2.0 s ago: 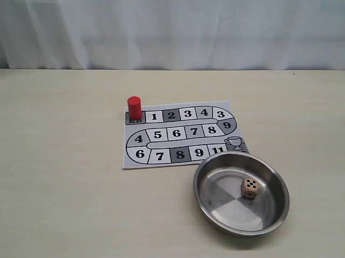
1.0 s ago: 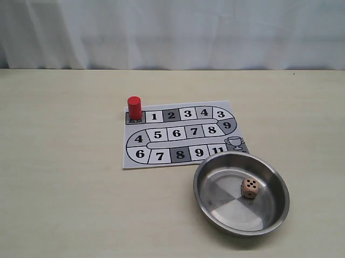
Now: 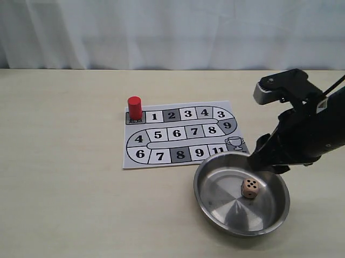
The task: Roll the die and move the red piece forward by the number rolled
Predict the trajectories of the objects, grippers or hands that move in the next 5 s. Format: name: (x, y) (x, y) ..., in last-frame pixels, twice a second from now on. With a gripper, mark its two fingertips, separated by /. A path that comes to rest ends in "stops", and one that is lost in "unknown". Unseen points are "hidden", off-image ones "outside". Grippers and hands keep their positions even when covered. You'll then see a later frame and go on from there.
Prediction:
wooden die: (250, 188) (250, 188) (250, 188) (250, 188) (250, 189) (263, 176) (298, 131) (245, 126) (184, 114) (163, 111) (163, 111)
robot's right gripper: (249, 166)/(272, 155) (239, 172)/(263, 167) (234, 184)/(257, 180) (238, 188)/(260, 183) (237, 190)/(254, 188) (237, 177)/(253, 174) (295, 115)/(313, 115) (241, 118)/(261, 122) (245, 118)/(269, 121) (249, 119)/(250, 119) (198, 96)/(199, 96)

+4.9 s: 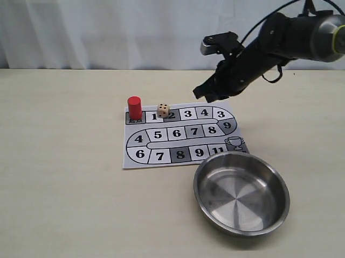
red cylinder game piece: (135, 108) (135, 108) (135, 108) (135, 108) (135, 108) (135, 108) (135, 108) (135, 109) (146, 107) (150, 105) (172, 95)
robot's right gripper: (208, 99)/(210, 99) (176, 115)/(177, 114) (171, 121)/(173, 121) (171, 122)/(173, 121) (131, 98)/(155, 89) (114, 99)/(139, 89) (118, 103)/(143, 95) (125, 106)/(139, 102) (137, 100)/(151, 96) (139, 107)/(153, 102) (167, 88)/(181, 84)

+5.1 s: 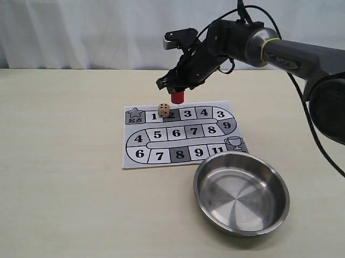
red cylinder game piece: (177, 93) (178, 109) (184, 97) (186, 103) (193, 96) (201, 104) stops
robot's right gripper: (168, 91)/(182, 87) (169, 107)/(183, 103) (176, 94)/(190, 91) (180, 105)/(193, 102) (181, 100)/(194, 96) (193, 105)/(206, 102) (190, 106)/(209, 102) (224, 85)/(226, 85) (290, 102)/(292, 102) (327, 68)/(329, 68) outside

